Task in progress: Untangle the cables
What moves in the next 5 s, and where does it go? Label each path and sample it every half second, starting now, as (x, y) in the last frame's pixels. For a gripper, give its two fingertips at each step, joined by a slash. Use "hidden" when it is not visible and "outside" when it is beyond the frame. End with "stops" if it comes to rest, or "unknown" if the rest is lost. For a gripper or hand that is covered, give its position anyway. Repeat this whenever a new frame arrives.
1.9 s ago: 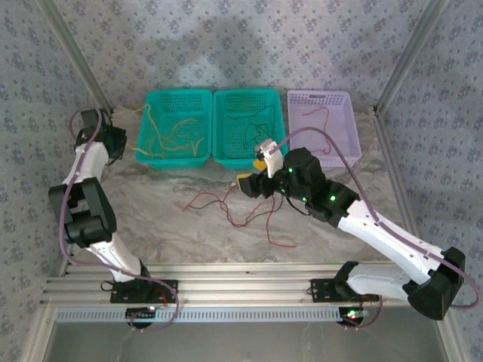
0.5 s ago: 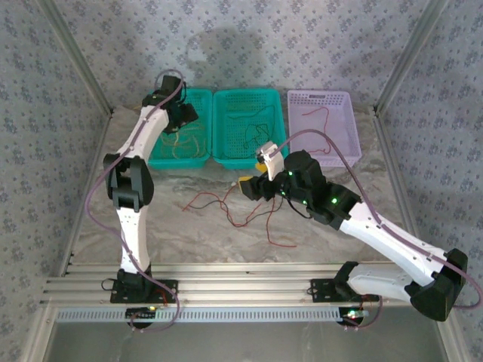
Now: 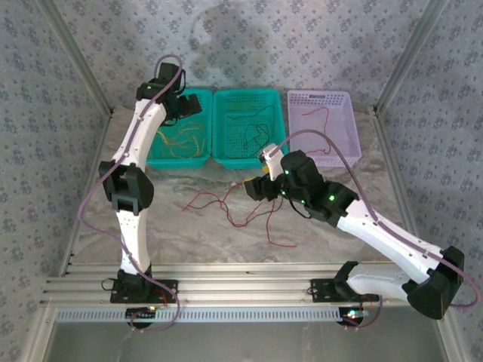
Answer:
black cable: (239, 210) (239, 210) (239, 210) (239, 210) (245, 202) (251, 193) (260, 170) (243, 140) (258, 129) (255, 138) (255, 136)
red cable: (263, 210) (263, 210) (263, 210) (263, 210) (260, 210) (257, 210) (254, 213) stops
red cable: (224, 208) (224, 208) (224, 208) (224, 208) (225, 202) (226, 195) (229, 197) stops
robot's left gripper: (168, 119)/(193, 110) (184, 143)/(212, 137) (195, 180)/(222, 178) (194, 192)/(220, 190) (192, 191)/(219, 189) (193, 190)/(219, 188) (192, 193)/(219, 191) (193, 194)/(219, 192) (192, 197)/(218, 195) stops
robot's right gripper: (247, 181)/(264, 170) (265, 183)/(282, 181) (270, 182)/(285, 182) (271, 176)/(278, 176) (269, 174)/(270, 174) (271, 136)/(271, 136) (263, 90)/(263, 90) (249, 40)/(250, 40) (267, 46)/(267, 46) (246, 109)/(247, 109) (241, 109)/(254, 106)

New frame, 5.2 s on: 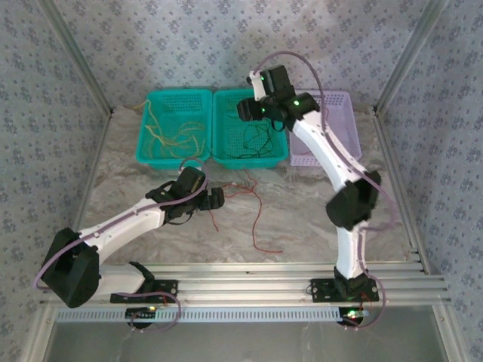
red cable: (254, 215) (254, 215) (254, 215) (259, 212) (265, 196) (290, 153) (331, 98) (326, 113) (320, 124) stops
robot's left gripper: (193, 200)/(218, 197) (194, 205)/(219, 202) (194, 207)/(219, 204) (194, 208)/(219, 206) (195, 211)/(220, 209) (199, 206)/(224, 204) (201, 206)/(226, 204) (201, 206)/(226, 204) (203, 203)/(228, 203) (196, 198)/(221, 196) (192, 200)/(217, 197)
robot's right gripper: (241, 110)/(256, 106) (249, 182)/(264, 176) (254, 203)/(267, 199) (262, 207)/(266, 206) (268, 190)/(268, 190) (309, 135)/(309, 136) (346, 91)/(346, 91) (333, 105)/(333, 105) (322, 109)/(333, 113) (256, 151)/(269, 151) (243, 186)/(255, 183)

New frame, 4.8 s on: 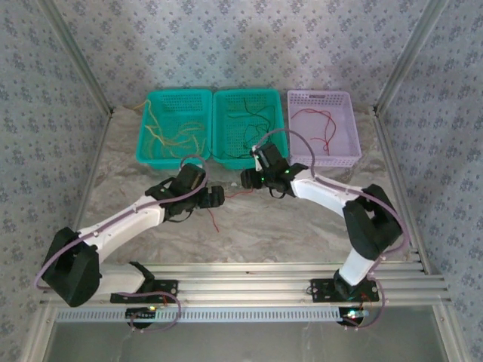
red cable: (229, 197) (229, 197) (228, 194) (229, 185) (239, 145) (284, 92) (315, 86) (318, 88) (320, 94) (323, 108) (321, 119)
robot's right gripper: (245, 179)/(257, 176) (246, 186)/(257, 184) (249, 181)/(256, 180) (253, 184)/(253, 184) (261, 154)/(261, 153) (317, 104)/(317, 104) (345, 101)/(345, 101) (344, 106)/(344, 106) (345, 111)/(345, 111) (343, 120)/(343, 120) (341, 133)/(341, 133)

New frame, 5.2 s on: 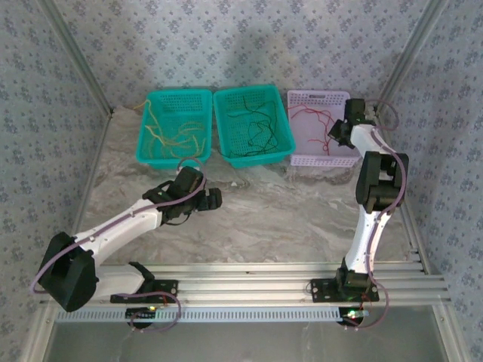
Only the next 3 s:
red cable: (321, 123) (324, 130) (321, 132) stops
robot's left gripper: (190, 200)/(216, 197) (192, 201)/(217, 199) (192, 202)/(218, 199) (192, 184)/(219, 182) (157, 168)/(186, 162) (126, 175)/(152, 164) (128, 181)/(154, 175)
robot's right gripper: (340, 136)/(340, 136) (345, 140)/(345, 140) (331, 128)/(345, 134) (329, 120)/(357, 130) (333, 167)/(359, 172) (327, 178)/(353, 181) (328, 172)/(354, 176)

